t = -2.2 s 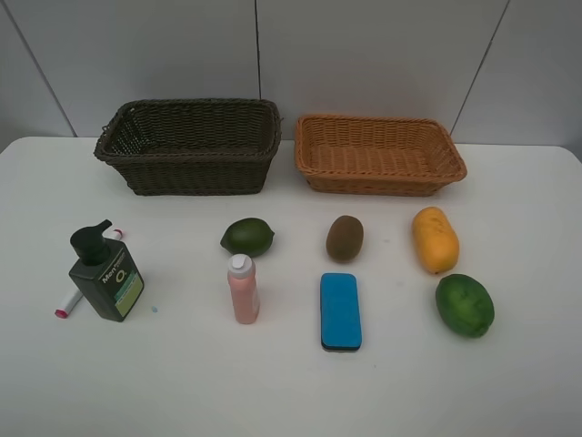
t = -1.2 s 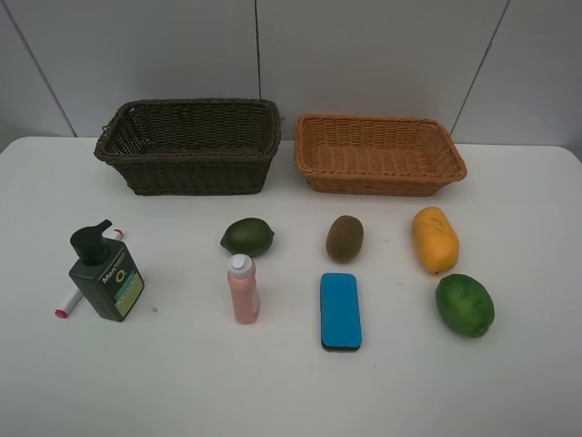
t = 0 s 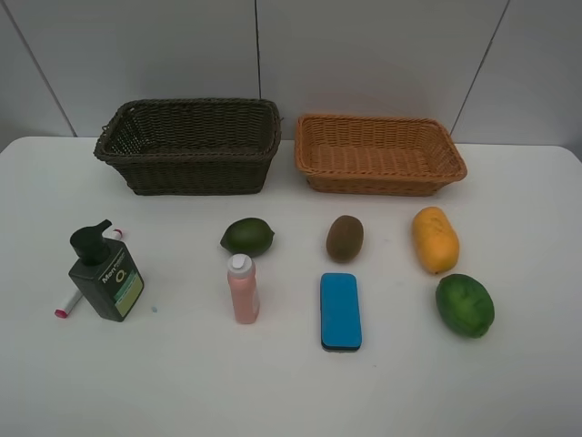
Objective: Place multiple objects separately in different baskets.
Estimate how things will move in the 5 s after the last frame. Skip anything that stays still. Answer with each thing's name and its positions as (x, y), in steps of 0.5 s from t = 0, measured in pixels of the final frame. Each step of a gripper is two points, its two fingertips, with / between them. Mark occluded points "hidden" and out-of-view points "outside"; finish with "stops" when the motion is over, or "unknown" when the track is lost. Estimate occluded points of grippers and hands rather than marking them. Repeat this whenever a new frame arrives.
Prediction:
white marker with red cap: (89, 273) (89, 273) (89, 273) (89, 273) (89, 273) (89, 274) (87, 274) (84, 274) (74, 251) (78, 158) (104, 96)
black gripper: outside (5, 215)/(47, 212) (28, 237)/(94, 236) (54, 259)/(112, 256) (57, 260)/(113, 257) (69, 266)/(104, 264) (79, 272)/(97, 270) (79, 272)/(94, 270) (68, 249)/(86, 249) (72, 152)/(91, 156) (100, 86)/(118, 91)

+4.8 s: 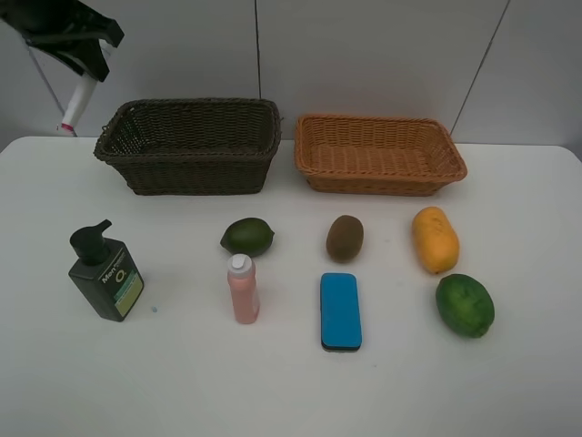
white marker with red cap: (88, 86) (137, 116) (167, 144) (167, 149) stops
black gripper: (84, 76)/(102, 82) (136, 106)/(151, 109) (131, 105)/(163, 109) (112, 104)/(162, 107) (64, 105)/(123, 101) (7, 154)/(58, 148) (0, 204)/(40, 200) (0, 245)/(52, 247) (25, 258)/(79, 263) (53, 267)/(107, 273) (78, 276)/(132, 284)

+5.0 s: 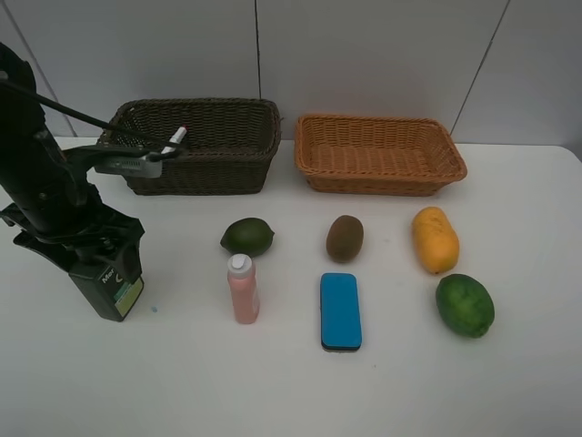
dark green pump bottle: (105, 273) (105, 273) (105, 274) (102, 256) (87, 164) (87, 94) (142, 111) (177, 123) (184, 127) stops
black gripper: (78, 276)/(133, 283) (79, 279)/(122, 289) (80, 282)/(116, 293) (76, 264)/(113, 275) (62, 172)/(101, 182) (62, 102)/(102, 110) (123, 119)/(153, 124) (153, 128)/(188, 131) (148, 122)/(195, 123) (151, 105)/(196, 106) (161, 94)/(215, 102)

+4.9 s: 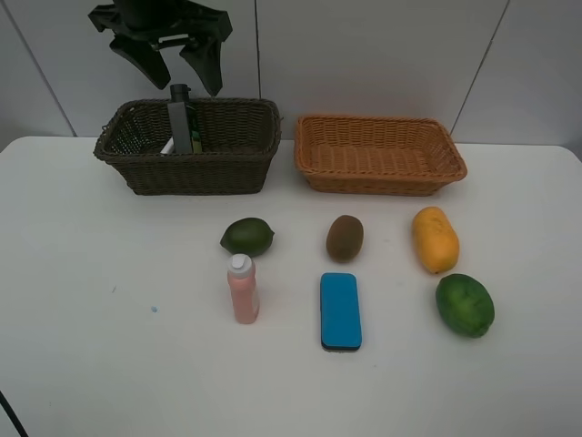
pink bottle with white cap: (244, 290) (244, 290) (244, 290) (244, 290) (244, 290) (244, 290) (244, 290) (245, 290) (246, 290) (227, 201) (196, 100)
black gripper: (163, 89)/(215, 96) (149, 124)/(215, 139) (144, 268)/(220, 295) (162, 282)/(242, 282) (189, 295)/(262, 295) (210, 294)/(276, 294) (209, 295)/(272, 295) (225, 295)/(260, 294) (228, 292)/(260, 293) (207, 202)/(239, 204) (174, 99)/(207, 97)

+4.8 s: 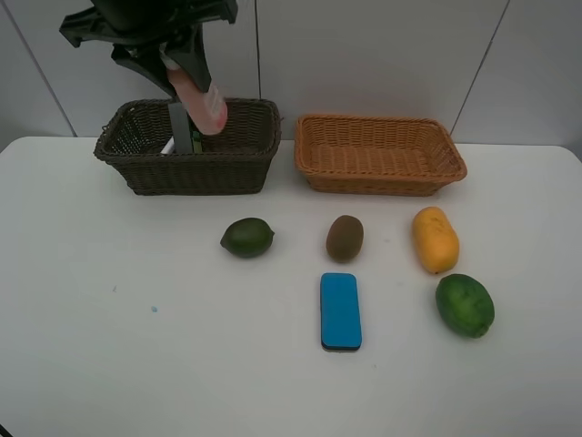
pink bottle with white cap: (195, 94) (200, 112) (205, 130) (208, 140) (208, 140) (208, 140) (208, 140) hidden hidden hidden hidden
black gripper: (174, 94)/(205, 92) (175, 110)/(212, 108) (177, 127)/(219, 125) (174, 136)/(222, 133) (179, 125)/(225, 129) (173, 157)/(211, 170) (181, 189)/(218, 211) (202, 204)/(235, 226) (222, 222)/(247, 243) (236, 235)/(257, 260) (240, 237)/(259, 262)

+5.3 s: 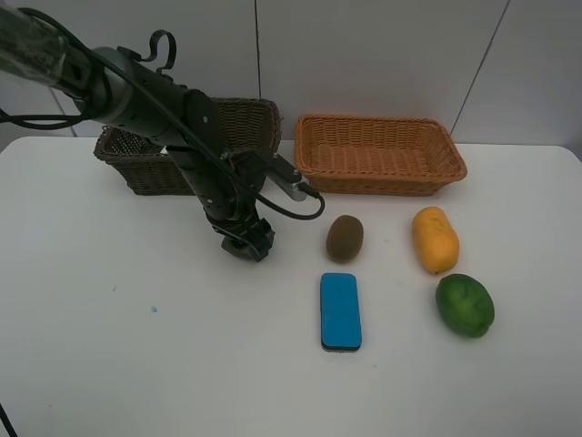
small dark green lime: (247, 239) (246, 232) (241, 200) (305, 158) (368, 117) (364, 126) (364, 140) (365, 142) (361, 142) stops
black gripper: (241, 237)/(259, 261) (239, 230)/(257, 255) (236, 198)/(256, 224) (301, 155)/(321, 177) (366, 111)/(387, 129) (363, 128)/(383, 146) (358, 133)/(385, 149) (347, 128)/(375, 143) (264, 110)/(314, 125) (153, 112)/(211, 131) (74, 114)/(135, 124)

